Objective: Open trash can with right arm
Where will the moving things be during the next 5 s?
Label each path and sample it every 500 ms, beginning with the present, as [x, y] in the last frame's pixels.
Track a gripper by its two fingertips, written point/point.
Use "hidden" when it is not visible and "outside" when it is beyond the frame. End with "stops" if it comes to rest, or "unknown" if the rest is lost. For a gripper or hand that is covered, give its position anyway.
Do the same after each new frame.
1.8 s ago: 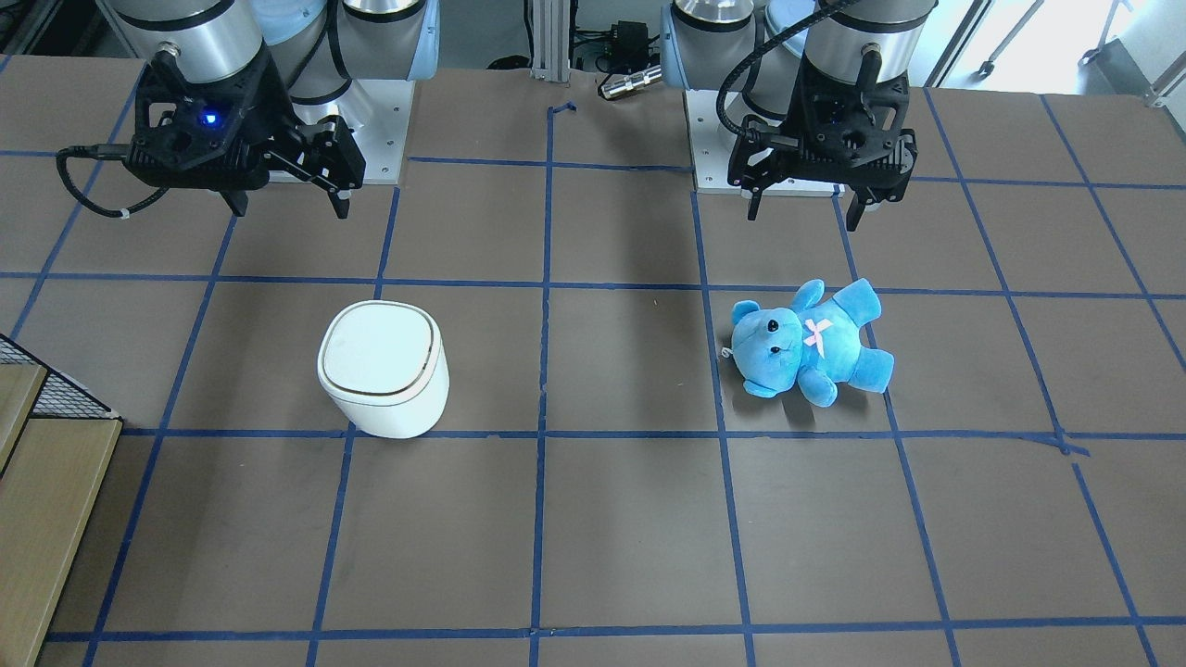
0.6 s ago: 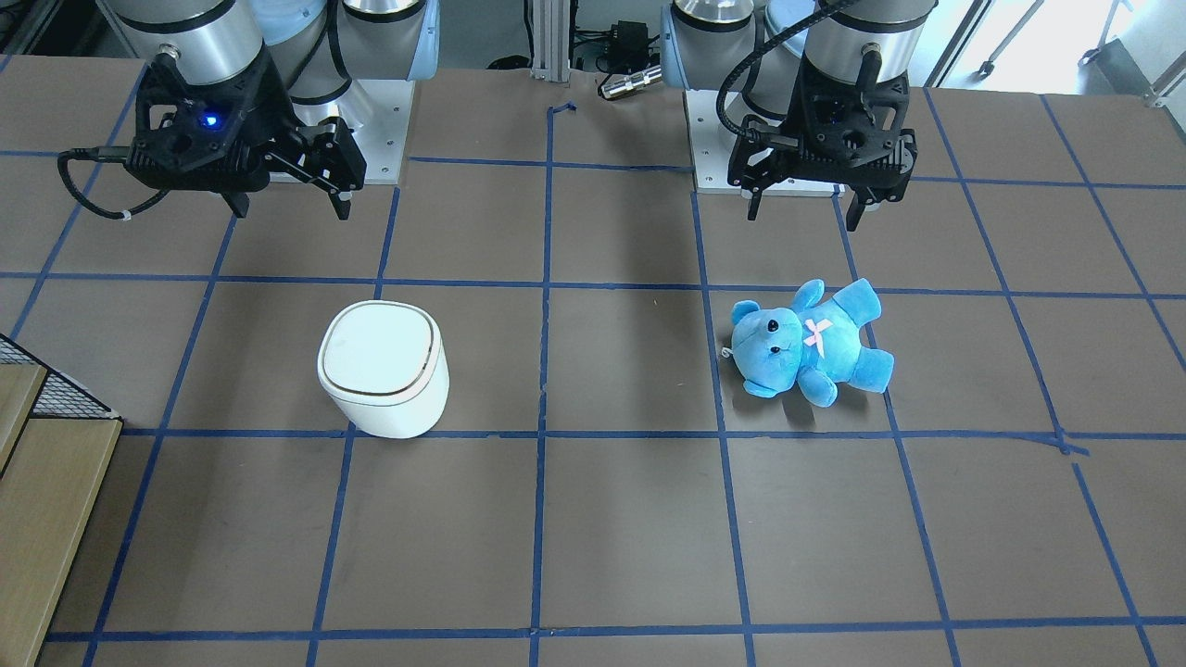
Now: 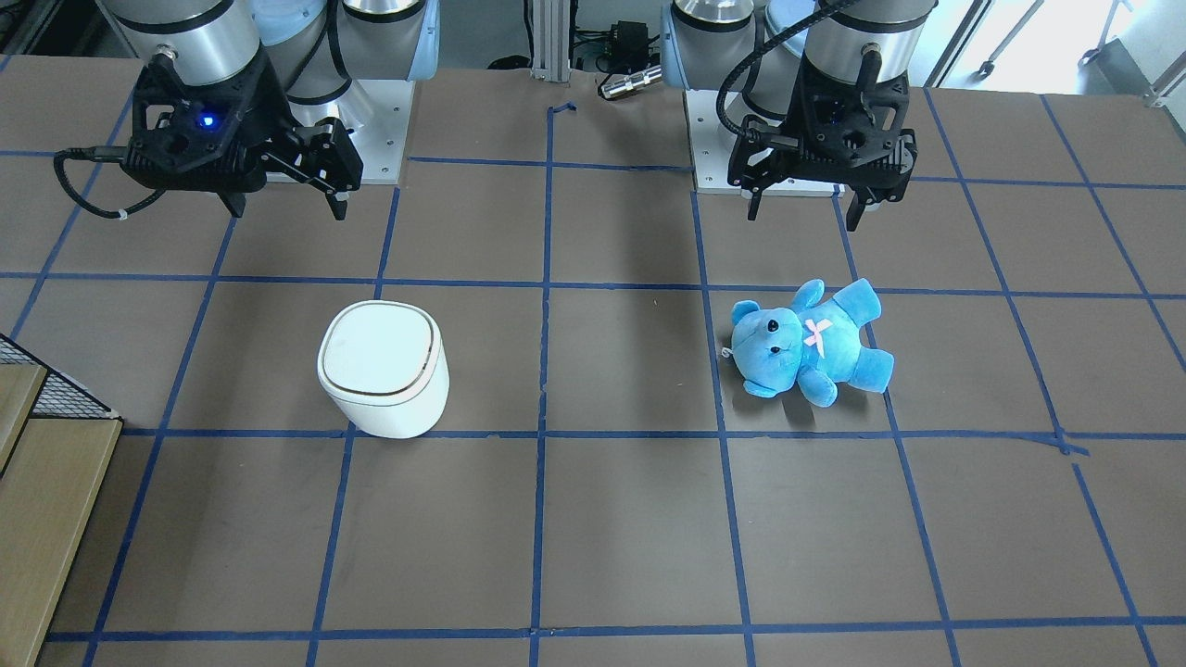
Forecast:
robot's right gripper: [339, 214]/[246, 211] [338, 215]/[245, 212] [338, 215]/[245, 212] [338, 215]/[245, 212] [338, 216]/[244, 212] [334, 218]/[249, 215] [299, 224]/[292, 224] [300, 243]/[300, 243] [313, 287]/[312, 287] [331, 325]/[330, 325] [340, 334]/[339, 334]

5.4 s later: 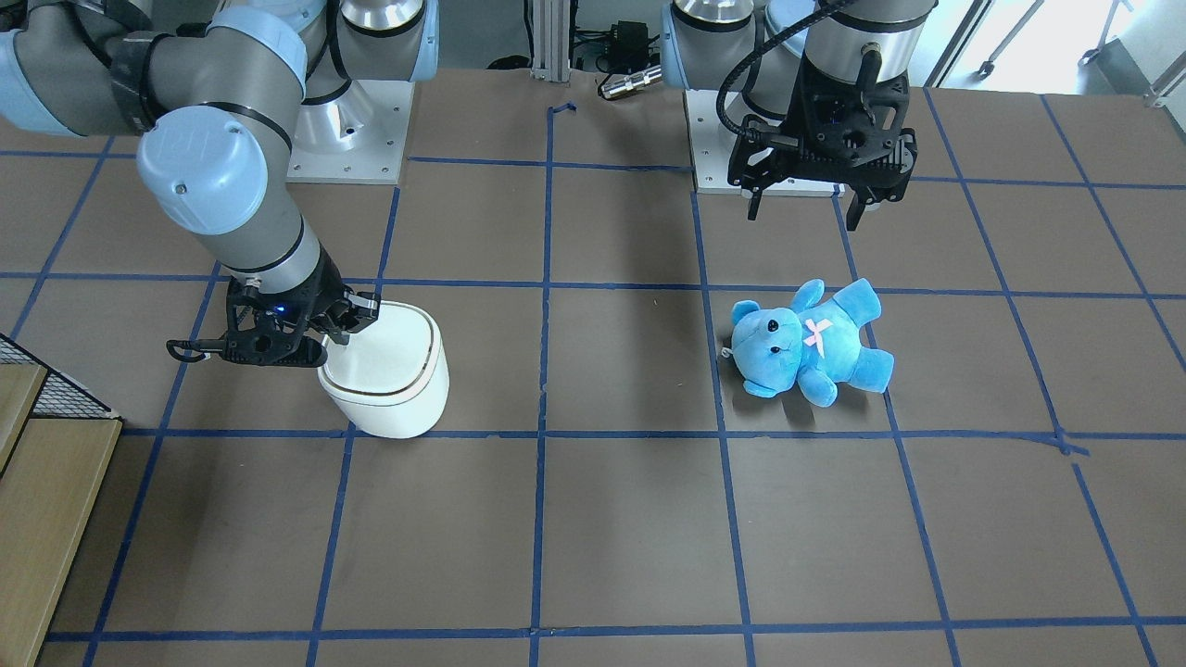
robot's right gripper: [344, 335]/[344, 335] [346, 338]/[345, 338] [346, 339]/[346, 339] [343, 341]/[343, 341] [327, 338]/[324, 338] [325, 307]/[279, 305] [339, 247]/[249, 242] [343, 233]/[252, 229] stops

